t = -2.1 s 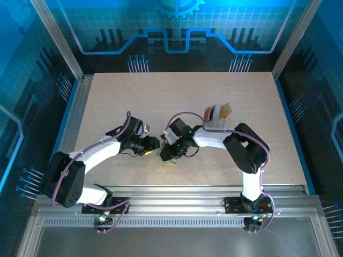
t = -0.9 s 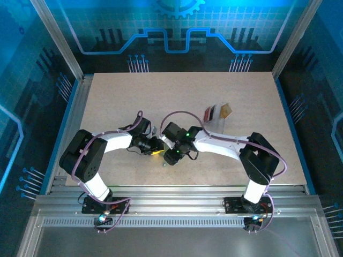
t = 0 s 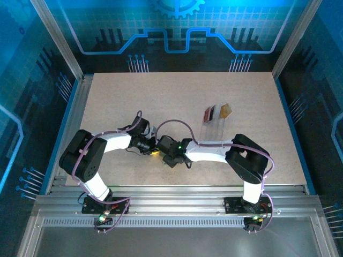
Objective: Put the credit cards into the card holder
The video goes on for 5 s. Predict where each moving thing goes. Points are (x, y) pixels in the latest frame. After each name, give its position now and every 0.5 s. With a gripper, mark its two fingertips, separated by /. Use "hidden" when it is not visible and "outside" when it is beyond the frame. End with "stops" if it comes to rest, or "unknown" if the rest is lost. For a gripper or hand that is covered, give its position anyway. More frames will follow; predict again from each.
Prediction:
robot's left gripper: (159, 151)/(162, 150) (159, 151)/(162, 149) (157, 151)/(161, 150) (147, 140)/(152, 137) (136, 134)/(141, 131) (147, 139)/(150, 138) (161, 150)/(163, 149) (165, 151)/(167, 150) stops
robot's right gripper: (171, 160)/(179, 151) (172, 162)/(178, 154) (173, 161)/(175, 158) (171, 159)/(172, 157) (160, 160)/(161, 160) (171, 151)/(172, 151) (177, 152)/(183, 153) (178, 143)/(184, 142) (178, 144)/(181, 143) (179, 144)/(181, 143) (177, 144)/(177, 144)

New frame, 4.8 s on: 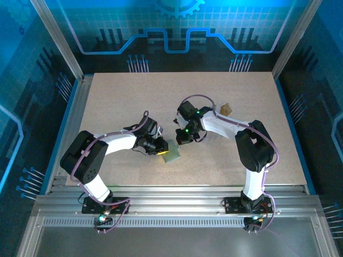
robot's left gripper: (165, 151)/(168, 150) (166, 151)/(168, 150) (166, 151)/(168, 150) (166, 151)/(168, 150) (166, 151)/(168, 150) (166, 151)/(168, 150) (164, 142)/(166, 141) (146, 135)/(159, 129) (119, 124)/(136, 118) (103, 125)/(122, 120) (106, 124)/(125, 121)
robot's right gripper: (180, 143)/(180, 143) (174, 146)/(174, 146) (173, 150)/(173, 150) (172, 150)/(172, 150) (172, 150)/(172, 150) (172, 151)/(172, 151) (172, 151)/(172, 151) (160, 144)/(173, 142) (195, 103)/(215, 102) (230, 127)/(249, 127) (228, 120)/(247, 120)

